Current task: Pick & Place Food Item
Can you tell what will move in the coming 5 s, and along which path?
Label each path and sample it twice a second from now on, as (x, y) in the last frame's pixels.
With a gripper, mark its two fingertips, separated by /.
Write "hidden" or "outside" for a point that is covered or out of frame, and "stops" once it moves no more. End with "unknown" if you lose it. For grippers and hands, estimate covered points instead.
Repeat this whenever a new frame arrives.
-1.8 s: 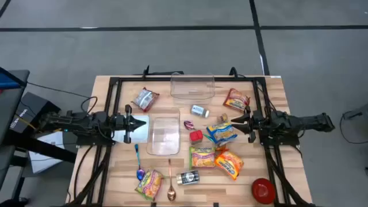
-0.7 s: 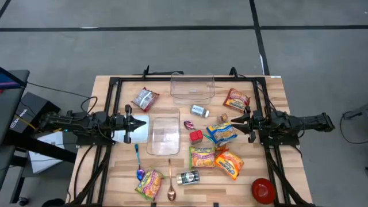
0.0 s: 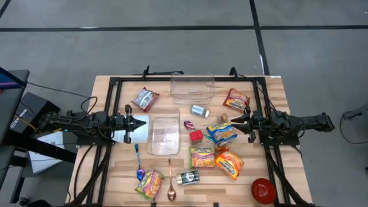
robot's right gripper: (231, 124)/(230, 120) (231, 124)/(230, 121) (231, 124)/(230, 120) (231, 124)/(230, 120) (231, 124)/(230, 120) (231, 124)/(230, 120) (231, 124)/(230, 120) (231, 124)/(230, 120) (231, 124)/(230, 120) (231, 124)/(230, 120) (233, 116)/(233, 113)

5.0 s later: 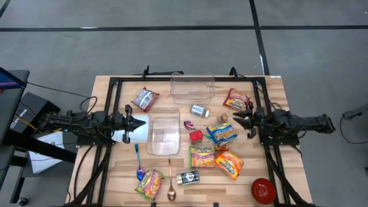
robot's left gripper: (146, 123)/(146, 123) (116, 110)/(116, 110) (114, 106)/(114, 106) (126, 91)/(132, 103) (144, 92)/(152, 105) (151, 93)/(157, 106) stops
robot's right gripper: (233, 116)/(233, 113) (258, 97)/(258, 93) (261, 93)/(260, 90) (259, 86)/(261, 82) (246, 77)/(253, 72) (247, 74)/(256, 67) (244, 82)/(250, 77) (239, 91)/(245, 87) (237, 98)/(243, 93) (236, 99)/(241, 94) (238, 102)/(243, 98)

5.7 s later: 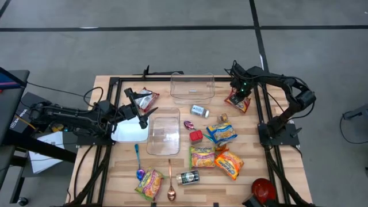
red ramen packet: (238, 101) (239, 101) (237, 101) (231, 94) (219, 86) (200, 81) (190, 78) (187, 80) (184, 84) stops
robot's left gripper: (153, 94)/(158, 107) (153, 94)/(158, 107) (153, 94)/(158, 107) (153, 94)/(158, 107) (151, 90)/(157, 102) (147, 85)/(155, 96) stops
robot's right gripper: (239, 100)/(241, 99) (240, 101)/(241, 100) (240, 99)/(240, 99) (234, 98)/(234, 98) (220, 76)/(220, 76) (203, 80)/(203, 80) (194, 77)/(194, 77) (190, 80)/(190, 80) (185, 84)/(185, 84) stops

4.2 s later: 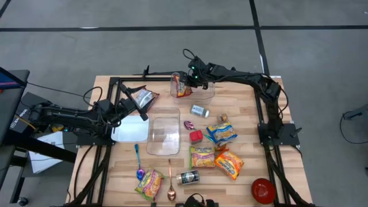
robot's left gripper: (147, 86)/(155, 97) (147, 86)/(155, 97) (147, 86)/(155, 97) (148, 87)/(156, 98) (148, 87)/(156, 98) (148, 87)/(156, 98) (148, 87)/(156, 98) (150, 89)/(157, 101) (151, 93)/(157, 104) stops
robot's right gripper: (186, 84)/(186, 84) (186, 84)/(186, 84) (187, 84)/(187, 84) (182, 88)/(183, 88) (180, 86)/(183, 87) (185, 82)/(191, 82) (194, 84)/(195, 83) (192, 81)/(192, 81) (213, 78)/(213, 78) (223, 109)/(226, 102) (222, 138)/(224, 129)

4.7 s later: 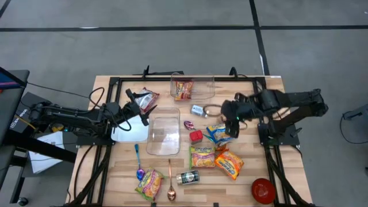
small amber honey bottle: (221, 147) hidden hidden hidden (221, 147) (220, 147) (216, 143) (201, 133) (185, 124) (173, 116) (171, 117)
robot's right gripper: (223, 122)/(226, 113) (223, 140)/(225, 131) (222, 140)/(225, 132) (224, 143)/(225, 136) (225, 146)/(226, 139) (224, 145)/(224, 138) (223, 138)/(223, 138) (208, 119)/(208, 119) (187, 109)/(187, 109) (177, 112)/(177, 112) (175, 113)/(175, 113)

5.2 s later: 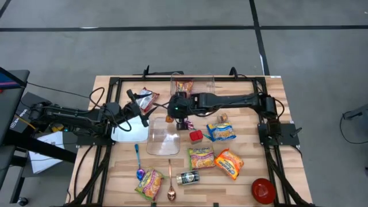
robot's left gripper: (152, 94)/(158, 106) (152, 94)/(158, 106) (152, 94)/(158, 106) (152, 94)/(158, 106) (152, 94)/(158, 106) (152, 95)/(158, 106) (153, 96)/(158, 107) (161, 105)/(163, 119) (197, 115)/(196, 131) (199, 126)/(199, 140) (196, 127)/(197, 141)
robot's right gripper: (174, 112)/(174, 112) (173, 112)/(173, 112) (173, 111)/(173, 111) (174, 112)/(174, 109) (179, 108)/(180, 104) (193, 133)/(192, 125) (204, 137)/(203, 124) (222, 131)/(225, 119) (229, 133)/(233, 120) (233, 135)/(235, 122) (233, 135)/(235, 122)

